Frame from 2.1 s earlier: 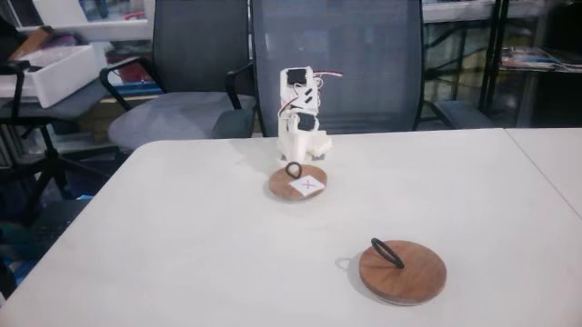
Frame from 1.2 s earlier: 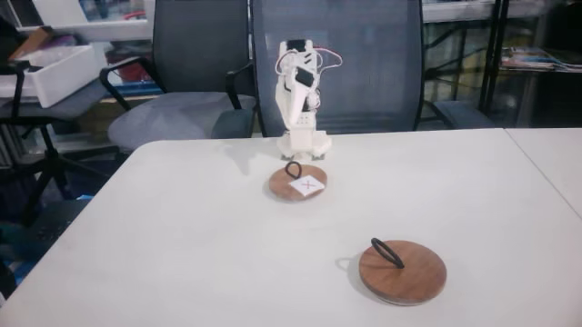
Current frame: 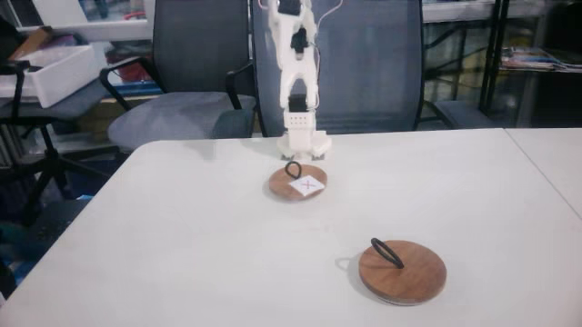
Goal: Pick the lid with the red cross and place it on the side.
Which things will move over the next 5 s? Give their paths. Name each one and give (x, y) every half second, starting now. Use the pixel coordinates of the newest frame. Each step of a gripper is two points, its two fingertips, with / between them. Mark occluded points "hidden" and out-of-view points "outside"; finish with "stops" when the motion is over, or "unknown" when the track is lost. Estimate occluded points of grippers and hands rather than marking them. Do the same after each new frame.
white robot gripper: (281, 69)/(283, 67) (280, 86)/(281, 86) (285, 114)/(285, 116) (285, 127)/(285, 131) (282, 143)/(281, 148) (280, 149)/(279, 154) (277, 155)/(276, 160) (278, 157)/(277, 161) (287, 157)/(287, 162) (301, 157)/(304, 161) (305, 156)/(310, 160)

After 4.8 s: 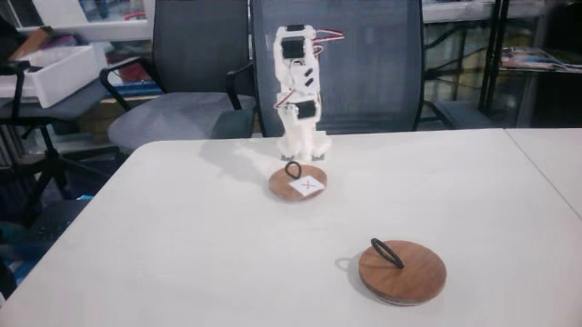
white robot gripper: (304, 156)/(307, 161) (308, 155)/(313, 159) (299, 156)/(305, 161) (289, 158)/(292, 163) (288, 159)/(290, 165) (289, 164)/(291, 170) (290, 169)/(291, 175) (297, 168)/(300, 174) (301, 167)/(306, 174) stops

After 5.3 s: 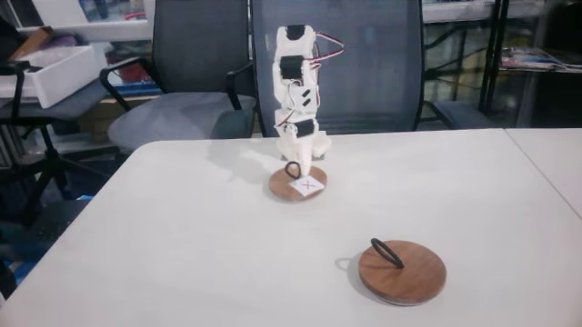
wooden lid with red cross: (298, 183) (298, 183) (298, 183) (298, 183) (298, 183) (298, 184) (299, 181) (302, 148) (361, 105) (404, 86) (420, 108)
white robot gripper: (301, 169)/(306, 176) (301, 170)/(306, 177) (300, 170)/(306, 178) (298, 171)/(302, 176) (296, 171)/(297, 174) (295, 169)/(297, 171) (296, 156)/(298, 158) (301, 121)/(304, 124) (360, 79)/(365, 79) (408, 62)/(413, 61) (425, 82)/(431, 81)

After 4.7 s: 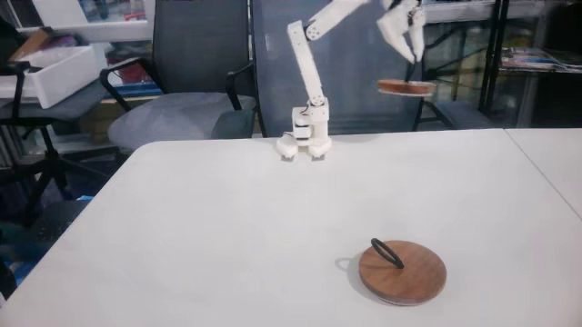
wooden lid with red cross: (406, 87) (429, 122) (435, 125) (441, 142) (440, 149) (439, 157) (438, 162) (438, 162) (438, 162) (435, 161) (433, 161)
white robot gripper: (414, 63)/(419, 62) (433, 95)/(439, 94) (437, 101)/(444, 100) (441, 118)/(447, 117) (441, 131)/(448, 130) (441, 143)/(449, 142) (441, 151)/(455, 149) (440, 151)/(468, 147) (439, 151)/(478, 146) (436, 151)/(473, 146) (434, 152)/(470, 147)

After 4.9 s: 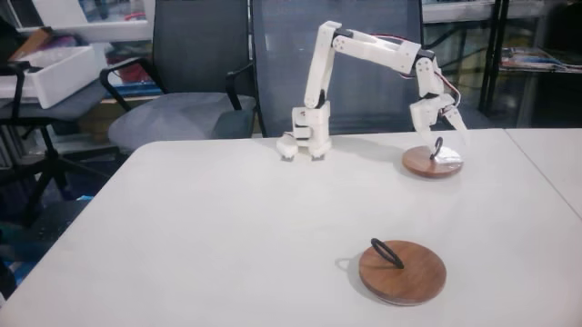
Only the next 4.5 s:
white robot gripper: (434, 152)/(470, 147) (434, 152)/(470, 147) (432, 152)/(467, 147) (426, 150)/(457, 146) (400, 131)/(431, 126) (374, 111)/(404, 105) (335, 95)/(356, 86) (294, 116)/(299, 109) (282, 160)/(283, 161) (279, 163)/(280, 166)

